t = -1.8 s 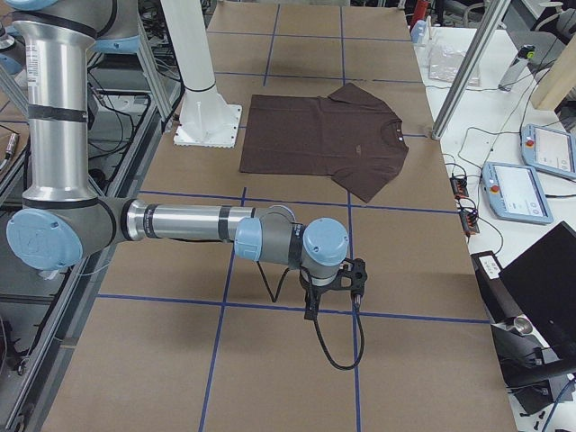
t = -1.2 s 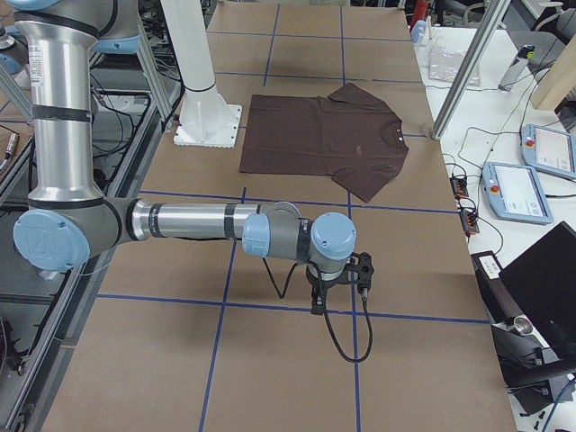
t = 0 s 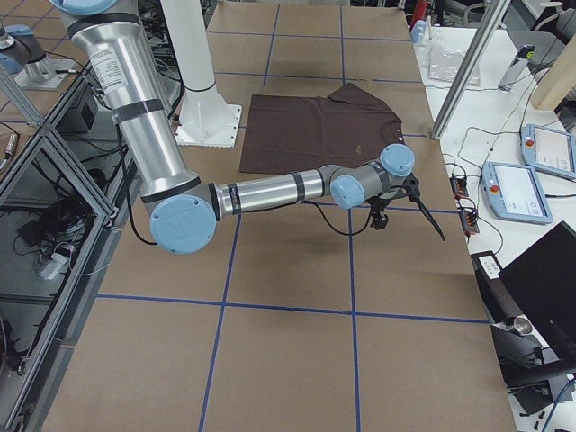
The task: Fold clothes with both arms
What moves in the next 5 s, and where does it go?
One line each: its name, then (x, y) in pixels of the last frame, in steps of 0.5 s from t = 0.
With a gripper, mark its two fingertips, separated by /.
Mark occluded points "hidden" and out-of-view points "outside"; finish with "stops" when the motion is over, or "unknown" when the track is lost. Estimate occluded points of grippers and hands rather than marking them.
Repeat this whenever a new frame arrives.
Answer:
robot's right gripper: (366, 200)/(373, 225) (369, 191)/(375, 212) (369, 181)/(373, 200) (366, 186)/(370, 204) (365, 188)/(368, 206) (363, 191)/(366, 206) (363, 194)/(365, 204) (365, 196)/(365, 196) (373, 171)/(373, 172) (371, 147)/(371, 147) (364, 142)/(364, 143)

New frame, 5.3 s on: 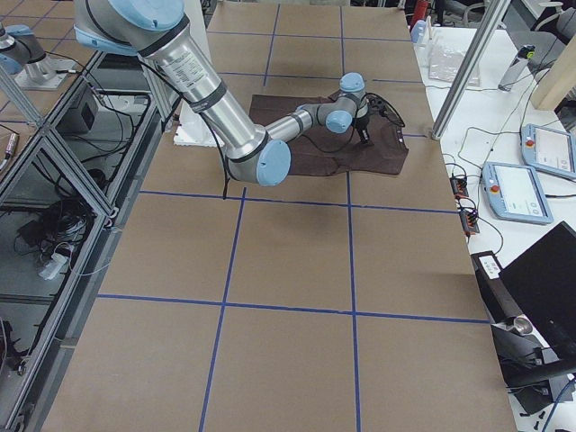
robot's left gripper: outside outside/(359, 0) (362, 23)/(361, 29) (349, 57)/(351, 65) (347, 75)/(349, 84) (348, 76)/(351, 85) (350, 77)/(352, 87) (351, 79)/(354, 88) (351, 80)/(354, 89) (352, 83)/(354, 88) (352, 85)/(353, 87)
robot's right gripper: (364, 141)/(364, 143) (362, 137)/(366, 150) (362, 152)/(365, 171) (363, 168)/(366, 188) stops

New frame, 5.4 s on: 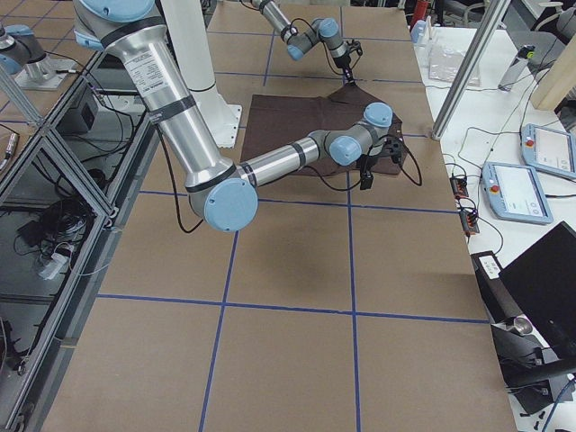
robot's left gripper: (352, 85)/(352, 85) (354, 88)/(354, 88) (349, 108)/(349, 108) (349, 118)/(349, 118) (352, 120)/(352, 120) (349, 115)/(352, 121) (333, 89)/(335, 98) (319, 64)/(319, 71) (316, 59)/(316, 66) stops
robot's right gripper: (358, 169)/(362, 189) (358, 168)/(362, 188) (358, 169)/(362, 188) (358, 169)/(362, 188) (358, 168)/(362, 188) (358, 168)/(362, 187) (342, 166)/(343, 186) (293, 156)/(290, 174) (260, 152)/(255, 169) (251, 158)/(246, 175) (249, 162)/(244, 177)

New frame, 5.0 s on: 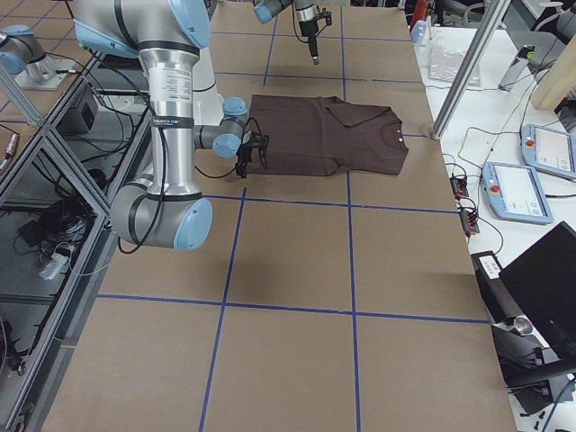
robot's left gripper: (316, 58)/(316, 65) (316, 58)/(316, 65) (316, 58)/(316, 65) (302, 66)/(304, 73) (269, 83)/(274, 91) (254, 86)/(260, 95) (250, 89)/(256, 99) (250, 91)/(255, 101) (251, 94)/(255, 100) (252, 96)/(254, 98) (253, 95)/(253, 95)
robot's right gripper: (249, 162)/(244, 177) (247, 165)/(243, 175) (245, 167)/(245, 167) (252, 157)/(252, 158) (257, 152)/(257, 152) (259, 149)/(259, 149) stops

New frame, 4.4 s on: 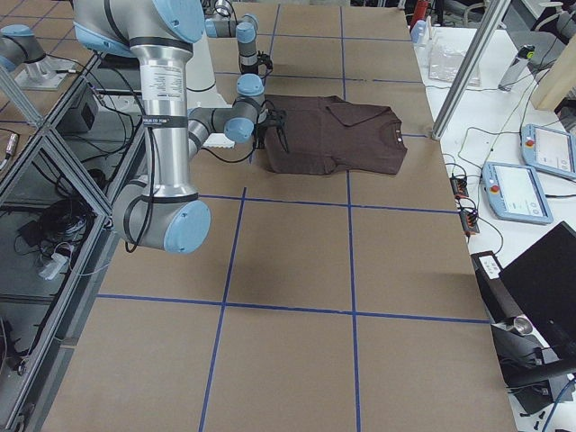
dark brown T-shirt: (329, 135) (328, 134) (325, 132) (320, 132) (315, 132) (318, 131) (327, 131) (333, 131) stops
robot's left gripper: (251, 95)/(254, 99) (253, 96)/(254, 97) (251, 86)/(251, 86) (237, 77)/(237, 77) (243, 74)/(243, 75) (278, 71)/(278, 71) (307, 74)/(307, 74) (328, 75)/(328, 76) (340, 80)/(340, 81) (345, 85)/(346, 85) (348, 84)/(351, 89)
robot's right gripper: (262, 148)/(262, 148) (262, 147)/(262, 148) (254, 144)/(254, 144) (228, 139)/(228, 140) (245, 134)/(245, 134) (282, 133)/(282, 134) (324, 139)/(324, 140) (352, 145)/(352, 146) (362, 146)/(362, 147) (357, 151)/(357, 151) (356, 152)/(357, 157)

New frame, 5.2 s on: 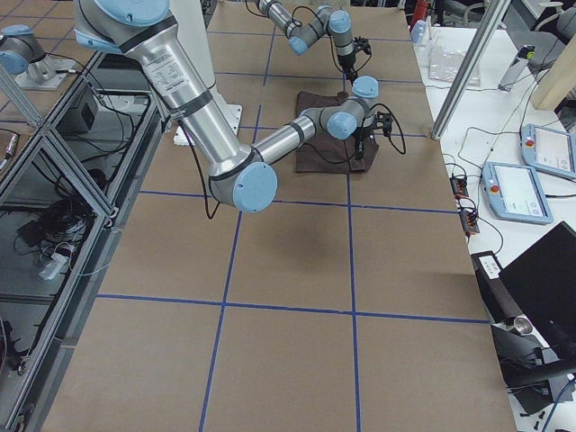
dark brown T-shirt: (336, 134) (336, 134) (336, 134) (336, 134) (334, 136) (331, 138) (315, 145) (298, 153) (284, 159) stops
robot's left gripper: (348, 81)/(353, 88) (347, 75)/(354, 85) (345, 70)/(352, 80) (344, 69)/(351, 79) (344, 69)/(351, 79) (344, 68)/(351, 78) (343, 67)/(351, 77) (334, 71)/(341, 80) (294, 94)/(302, 104) (275, 105)/(283, 114) (275, 111)/(280, 116)
robot's right gripper: (357, 148)/(358, 159) (338, 144)/(337, 162) (309, 155)/(306, 173) (299, 159)/(297, 175) (298, 166)/(297, 173) (293, 172)/(293, 172) (246, 176)/(246, 177) (226, 160)/(225, 168) (267, 133)/(264, 153) (278, 130)/(275, 150) (279, 130)/(276, 150)

